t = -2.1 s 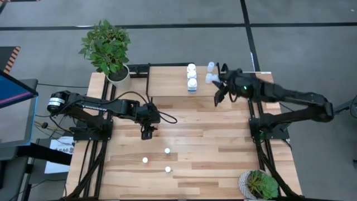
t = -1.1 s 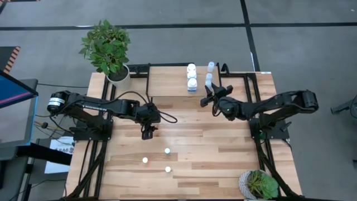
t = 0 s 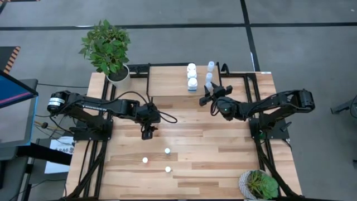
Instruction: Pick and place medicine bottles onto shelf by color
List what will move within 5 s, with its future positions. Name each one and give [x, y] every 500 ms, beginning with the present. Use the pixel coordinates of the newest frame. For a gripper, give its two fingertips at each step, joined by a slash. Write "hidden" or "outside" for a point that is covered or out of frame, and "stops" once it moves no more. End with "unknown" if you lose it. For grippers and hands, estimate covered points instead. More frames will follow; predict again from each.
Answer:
small teal bottle: [167, 151] [167, 151] [167, 151] [167, 151] [167, 151] [167, 151] [167, 151] [168, 151] [171, 136] [175, 100] hidden
robot's left gripper: [158, 123]/[157, 129] [158, 123]/[157, 129] [157, 126]/[157, 133] [159, 136]/[158, 143] [164, 144]/[163, 151] [167, 147]/[166, 154] [170, 148]/[169, 155] [170, 149]/[169, 153] [171, 141]/[171, 144] [175, 86]/[176, 89] [166, 64]/[167, 66]
robot's right gripper: [204, 85]/[211, 82] [207, 82]/[215, 78] [208, 102]/[213, 94] [215, 130]/[217, 121] [216, 136]/[217, 127] [216, 139]/[217, 130] stops

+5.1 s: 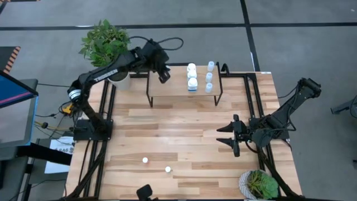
robot's left gripper: [167, 66]/[168, 69] [171, 68]/[173, 71] [171, 71]/[173, 74] [172, 68]/[175, 73] [173, 80]/[175, 86] [154, 123]/[154, 129] [142, 145]/[142, 151] [139, 156]/[138, 162] [143, 157]/[142, 165] [148, 154]/[147, 164] [148, 157]/[147, 164]

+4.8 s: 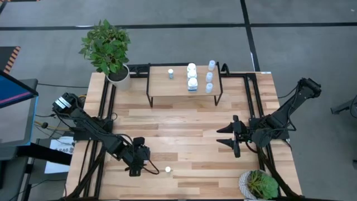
small red bottle: [145, 160] [145, 160] hidden hidden hidden hidden hidden hidden hidden hidden [171, 82]
robot's left gripper: [147, 156]/[146, 164] [147, 158]/[147, 164] [151, 158]/[150, 161] [170, 123]/[170, 127] [177, 84]/[178, 87] [170, 78]/[172, 80] [169, 78]/[170, 80] [170, 77]/[172, 79] [170, 78]/[173, 80] [169, 76]/[173, 79] [171, 95]/[173, 99]

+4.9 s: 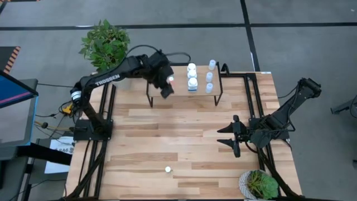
small yellow bottle: [168, 169] [168, 169] [168, 169] [168, 169] [168, 169] [168, 169] [168, 169] [168, 169] [168, 169] [173, 162] [179, 124]
robot's left gripper: [170, 87]/[173, 91] [163, 125]/[163, 131] [156, 154]/[156, 161] [160, 163]/[161, 169] [163, 163]/[163, 173] [168, 162]/[167, 172] [170, 164]/[169, 174] [170, 164]/[169, 174] [170, 166]/[169, 172] [173, 162]/[173, 166] [182, 121]/[183, 125]

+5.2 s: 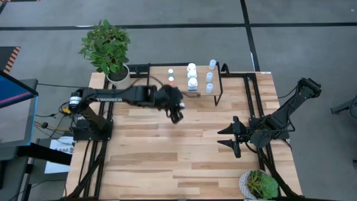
small yellow bottle: [181, 106] hidden hidden [172, 87] stops
robot's left gripper: [182, 104]/[183, 107] [172, 90]/[173, 93] [172, 85]/[174, 87] [173, 85]/[174, 88] [171, 84]/[173, 86] [171, 84]/[173, 86] [170, 82]/[173, 87] [171, 81]/[174, 86] [170, 75]/[174, 80] [158, 92]/[160, 99] [151, 99]/[152, 107]
robot's right gripper: [217, 142]/[218, 133] [217, 142]/[218, 133] [217, 142]/[218, 133] [217, 142]/[218, 133] [218, 143]/[218, 134] [218, 143]/[218, 134] [218, 143]/[218, 134] [218, 143]/[218, 134] [218, 143]/[218, 134] [216, 139]/[216, 130] [225, 134]/[224, 124]

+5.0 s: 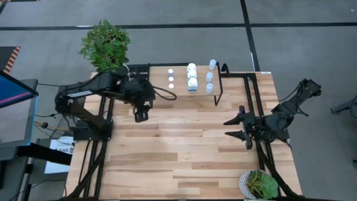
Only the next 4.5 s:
robot's left gripper: [151, 99]/[152, 107] [142, 100]/[144, 107] [141, 110]/[143, 116] [143, 112]/[144, 118] [140, 112]/[140, 118] [139, 114]/[139, 120] [139, 114]/[139, 121] [139, 114]/[139, 121] [140, 115]/[139, 121] [141, 117]/[141, 123]
robot's right gripper: [225, 134]/[224, 124] [225, 133]/[224, 123] [223, 124]/[223, 115] [229, 120]/[228, 111] [233, 121]/[232, 113] [231, 123]/[230, 114] [227, 128]/[226, 119] [225, 125]/[224, 116] [223, 121]/[222, 112] [222, 119]/[222, 110]

